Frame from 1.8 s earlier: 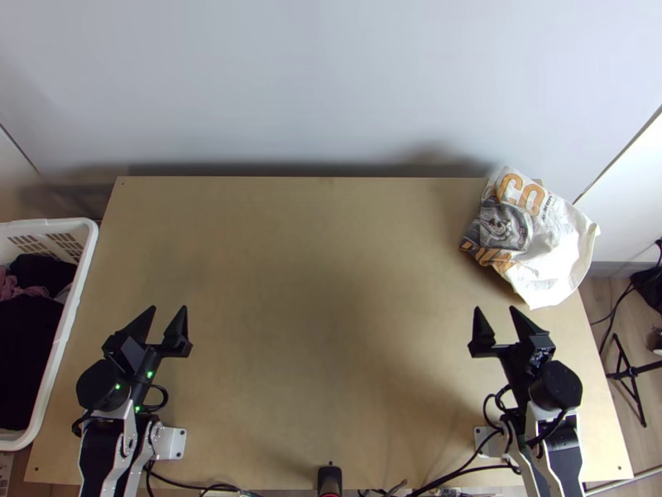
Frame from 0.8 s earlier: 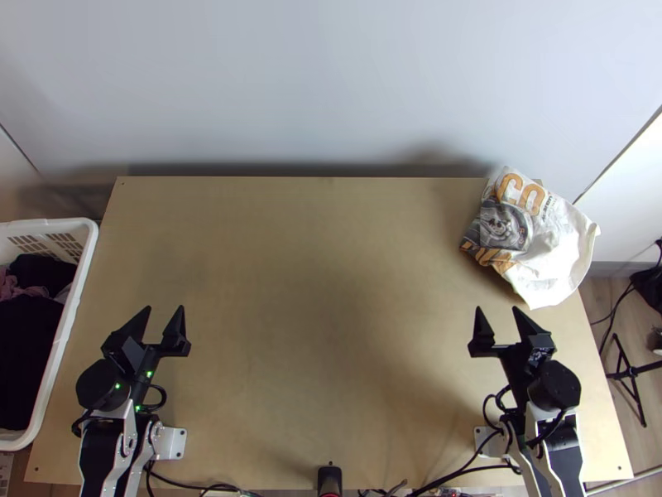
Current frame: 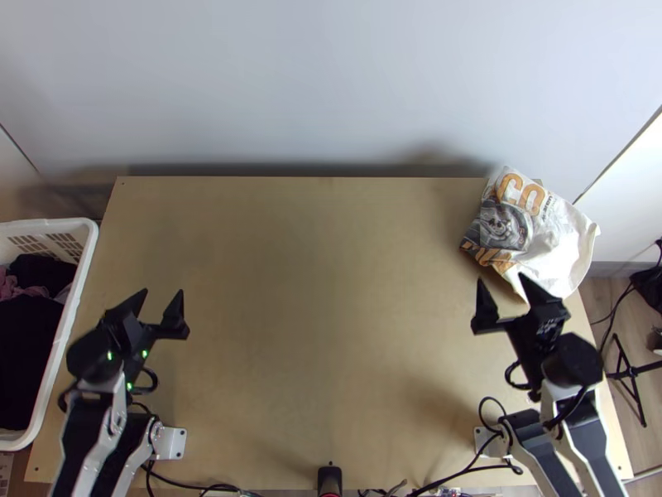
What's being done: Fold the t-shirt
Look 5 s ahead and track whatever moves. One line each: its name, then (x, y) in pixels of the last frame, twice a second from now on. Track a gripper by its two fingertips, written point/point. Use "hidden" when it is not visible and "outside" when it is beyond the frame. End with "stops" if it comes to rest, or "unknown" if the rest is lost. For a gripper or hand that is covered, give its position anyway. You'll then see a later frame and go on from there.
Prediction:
robot's left gripper: (149, 290)/(186, 292) (124, 240)/(165, 237) (108, 163)/(152, 155) (119, 149)/(161, 140) (53, 196)/(92, 177) outside/(17, 245) outside outside outside outside outside
robot's right gripper: (475, 277)/(519, 271) (474, 216)/(521, 211) (467, 135)/(517, 134) (468, 125)/(514, 128) (399, 162)/(441, 157) (366, 177)/(407, 167) (354, 179)/(394, 167) (349, 181)/(390, 168) (352, 186)/(393, 173) (359, 196)/(401, 182) (363, 201)/(404, 187)

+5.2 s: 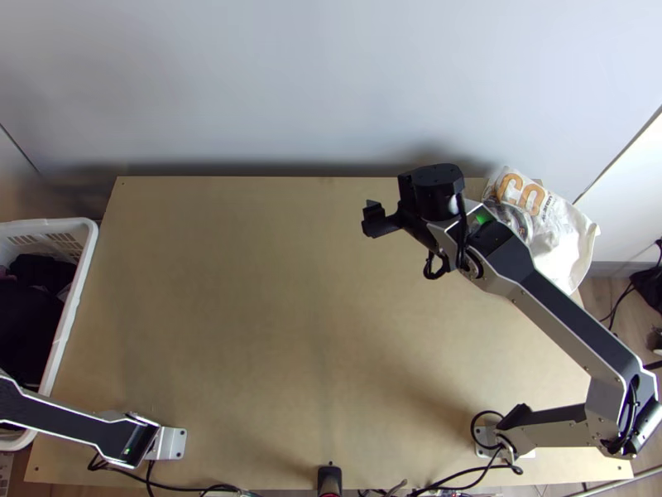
black t-shirt: (19, 340) (22, 317) (23, 301) (57, 288) (99, 275) (142, 261) (195, 263) (251, 268) (299, 274) (335, 281) (337, 282)
robot's left gripper: outside outside outside outside (16, 182)/(16, 182) (167, 198)/(167, 198) (259, 223)/(259, 223) (352, 248)/(352, 248) (416, 280)/(416, 280) (446, 273)/(447, 273) (420, 294)/(451, 304)
robot's right gripper: (363, 200)/(405, 186) (369, 198)/(412, 184) (374, 199)/(417, 184) (387, 196)/(431, 183) (410, 195)/(456, 185) (434, 204)/(479, 197) (453, 225)/(498, 222) (466, 273)/(507, 274) (487, 272)/(528, 279) (504, 261)/(546, 271) (526, 255)/(569, 268)

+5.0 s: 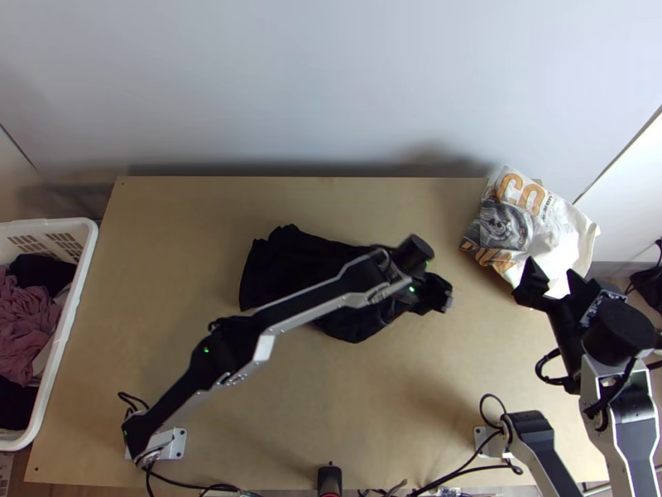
black t-shirt: (337, 282) (337, 282) (337, 282) (337, 282) (337, 282) (337, 282) (337, 282) (337, 282) (336, 282) (336, 277) (334, 264)
robot's left gripper: (420, 294)/(451, 304) (371, 246)/(405, 252) (279, 224)/(313, 226) (220, 231)/(256, 230) (187, 246)/(223, 241) (170, 268)/(204, 259) (170, 275)/(203, 266) (169, 286)/(202, 279) (164, 290)/(196, 284) (157, 293)/(190, 286) (159, 294)/(192, 288)
robot's right gripper: (526, 255)/(569, 268) (521, 264)/(561, 278) (466, 278)/(501, 285) (403, 271)/(436, 271) (348, 266)/(380, 265) (304, 262)/(337, 258) (306, 267)/(341, 260) (310, 275)/(344, 263) (315, 285)/(345, 270) (339, 282)/(346, 277) (329, 258)/(331, 257)

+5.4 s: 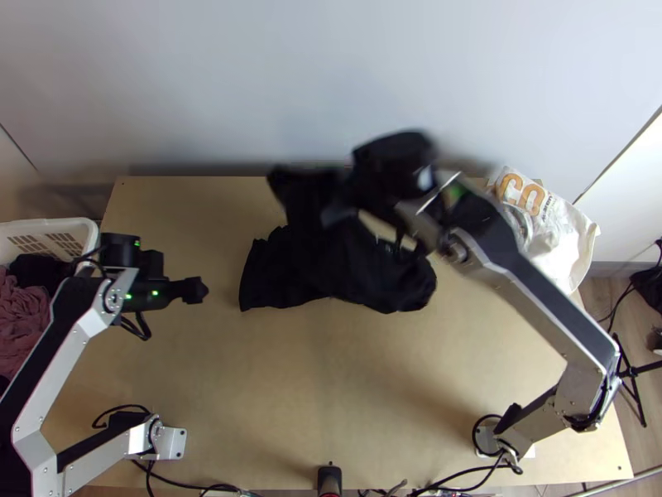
black t-shirt: (333, 253) (362, 170) (418, 171) (409, 182) (406, 182) (409, 180) (403, 180) (401, 180) (401, 177) (399, 172) (406, 178)
robot's left gripper: (178, 297)/(210, 293) (215, 301)/(246, 301) (227, 287)/(258, 288) (235, 291)/(266, 296) (290, 302)/(319, 318) (309, 282)/(336, 290) (344, 310)/(370, 323) (357, 304)/(385, 319) (359, 278)/(384, 287) (340, 257)/(340, 257) (200, 160)/(200, 160)
robot's right gripper: (333, 168)/(335, 167) (407, 33)/(409, 33) (454, 0)/(456, 0) outside outside (447, 12)/(450, 12) (443, 20)/(445, 20) (444, 17)/(447, 17) (444, 19)/(447, 19) (457, 17)/(459, 17) (456, 15)/(459, 15)

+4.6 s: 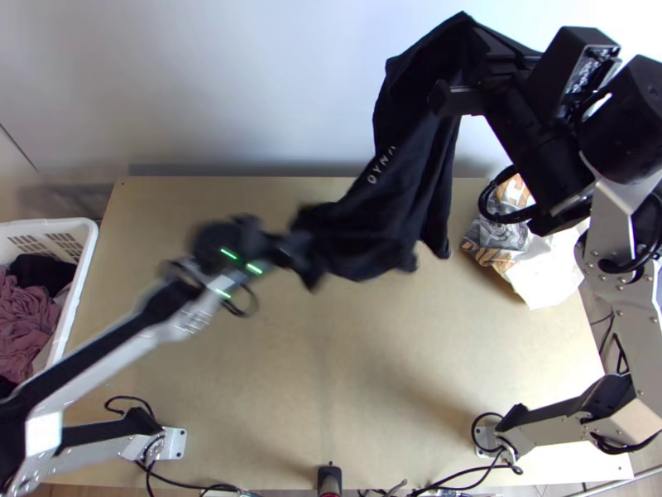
black t-shirt: (398, 171) (408, 180) (417, 188) (415, 187) (410, 183) (403, 178) (396, 173) (372, 174) (337, 179) (326, 193) (336, 218)
robot's left gripper: (314, 235)/(314, 235) (183, 158)/(183, 158) (182, 188)/(204, 174) (241, 216)/(265, 220) (308, 260)/(337, 276) (368, 272)/(401, 289) (393, 272)/(400, 275) (355, 240)/(355, 240) (253, 208)/(253, 208) (219, 228)/(237, 223) (241, 244)/(260, 239)
robot's right gripper: (461, 16)/(463, 16) (453, 16)/(455, 17) (445, 23)/(447, 23) (437, 20)/(440, 20) (405, 14)/(407, 14) (410, 12)/(412, 11) (427, 9)/(430, 9) (434, 11)/(437, 11) (431, 15)/(434, 15) (402, 28)/(404, 28) (374, 59)/(377, 58)

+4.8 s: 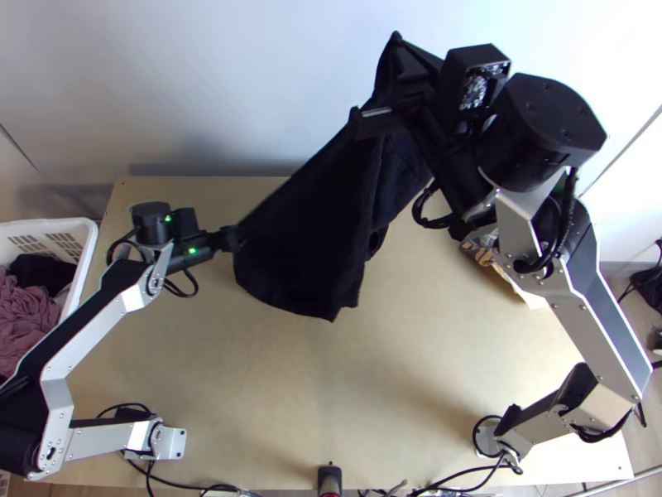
black t-shirt: (333, 207) (341, 234) (340, 234) (340, 234) (341, 234) (342, 234) (344, 232) (349, 228) (353, 223) (326, 205) (320, 183)
robot's left gripper: (235, 237)/(255, 233) (228, 241)/(248, 235) (272, 268)/(292, 279) (331, 290)/(354, 316) (369, 311)/(382, 346) (380, 309)/(384, 337) (371, 288)/(373, 311) (368, 277)/(369, 281) (361, 257)/(361, 257) (233, 172)/(233, 172) (131, 132)/(131, 132)
robot's right gripper: (389, 35)/(392, 35) (369, 84)/(371, 84) (383, 83)/(385, 83) (381, 88)/(382, 88) (387, 87)/(389, 87) (392, 85)/(394, 85) (393, 88)/(394, 88) (396, 91)/(398, 91) (405, 91)/(407, 91) (439, 104)/(440, 104) (506, 52)/(508, 52)

